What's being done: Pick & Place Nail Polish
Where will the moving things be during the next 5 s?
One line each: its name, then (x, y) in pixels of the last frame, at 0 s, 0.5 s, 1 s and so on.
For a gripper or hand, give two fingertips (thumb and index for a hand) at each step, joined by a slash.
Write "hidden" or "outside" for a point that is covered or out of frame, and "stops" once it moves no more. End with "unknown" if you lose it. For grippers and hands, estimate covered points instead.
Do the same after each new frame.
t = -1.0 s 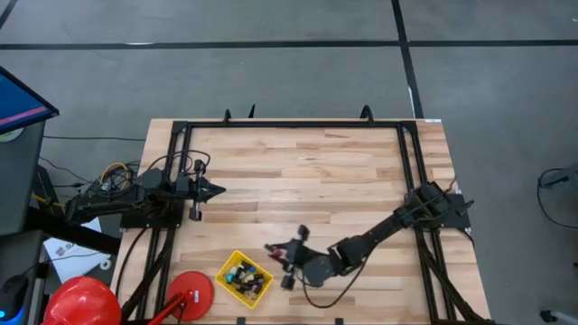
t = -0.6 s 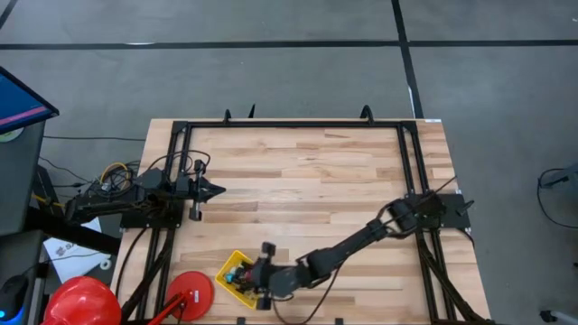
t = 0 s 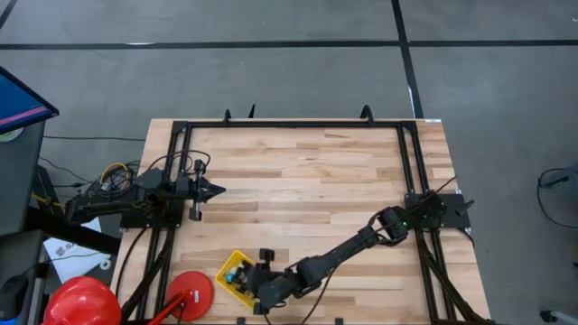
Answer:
human hand: outside outside outside outside outside outside outside outside outside (0, 322)/(3, 312) (0, 307)/(11, 297)
robot's right gripper: (243, 283)/(245, 274) (248, 290)/(247, 278) (327, 207)/(327, 200) (374, 182)/(374, 179) (369, 210)/(369, 210) (365, 206)/(365, 206) stops

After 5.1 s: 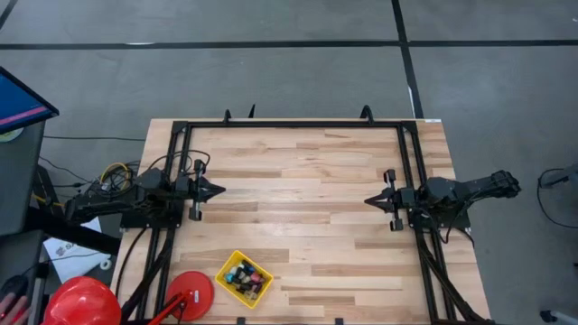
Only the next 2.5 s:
human hand: (0, 305)/(13, 294) (0, 300)/(3, 288) stops

